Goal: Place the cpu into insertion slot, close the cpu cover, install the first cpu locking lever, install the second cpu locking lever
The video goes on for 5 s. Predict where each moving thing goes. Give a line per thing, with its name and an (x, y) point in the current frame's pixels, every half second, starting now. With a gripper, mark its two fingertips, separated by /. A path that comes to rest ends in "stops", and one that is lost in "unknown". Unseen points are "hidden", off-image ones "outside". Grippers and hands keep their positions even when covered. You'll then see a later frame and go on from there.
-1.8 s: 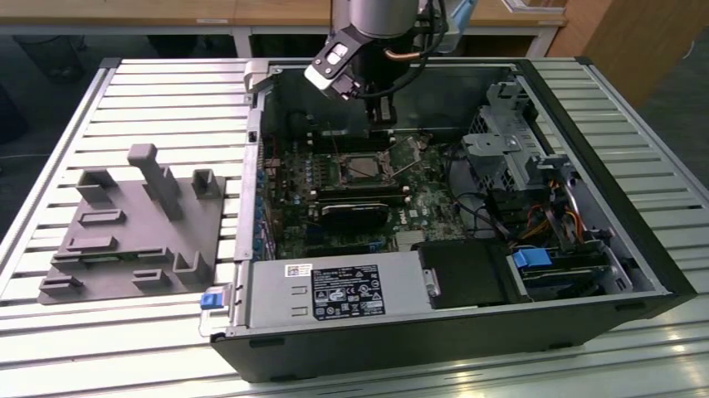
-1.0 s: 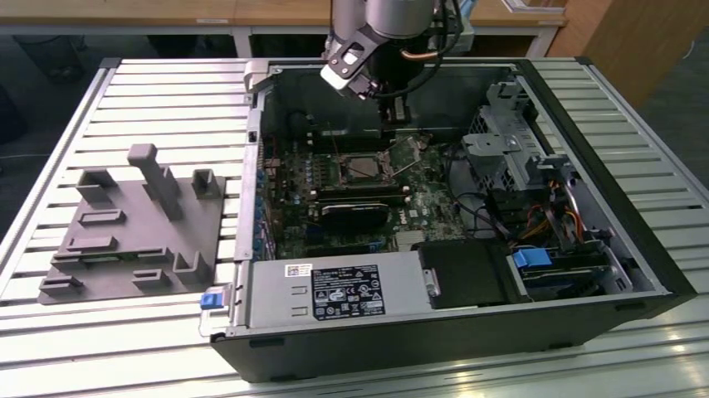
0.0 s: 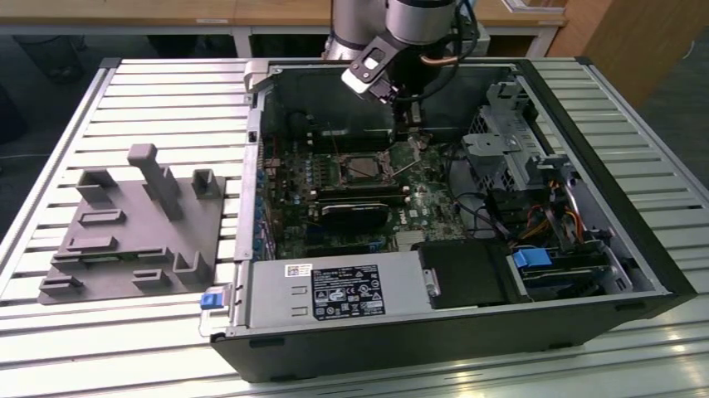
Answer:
gripper: (399, 149)/(399, 149) (406, 150)/(406, 149) (411, 150)/(411, 150) (415, 150)/(415, 150) (419, 151)/(419, 151) (422, 151)/(422, 151) (424, 152)/(424, 151) (425, 152)/(425, 152) stops

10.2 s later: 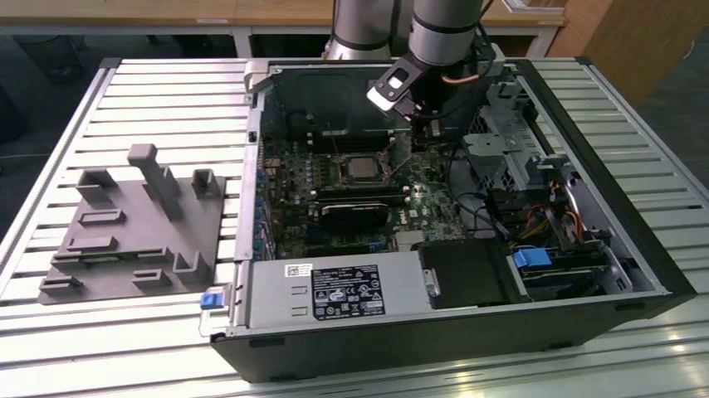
metal CPU socket cover: (397, 154) (394, 153) (391, 152) (388, 151) (386, 151) (376, 159) (363, 168) stops
gripper: (415, 158)/(415, 158) (408, 158)/(408, 158) (403, 159)/(403, 158) (398, 159)/(398, 159) (396, 159)/(396, 159) (394, 159)/(394, 159) (393, 159)/(393, 159) (391, 159)/(391, 159) stops

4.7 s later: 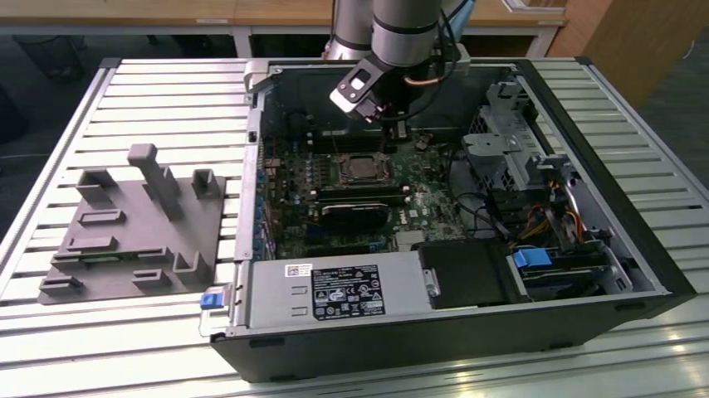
gripper: (388, 160)/(388, 159) (385, 160)/(385, 160) (381, 160)/(381, 160) (377, 161)/(377, 160) (373, 161)/(373, 161) (370, 161)/(370, 161) stops

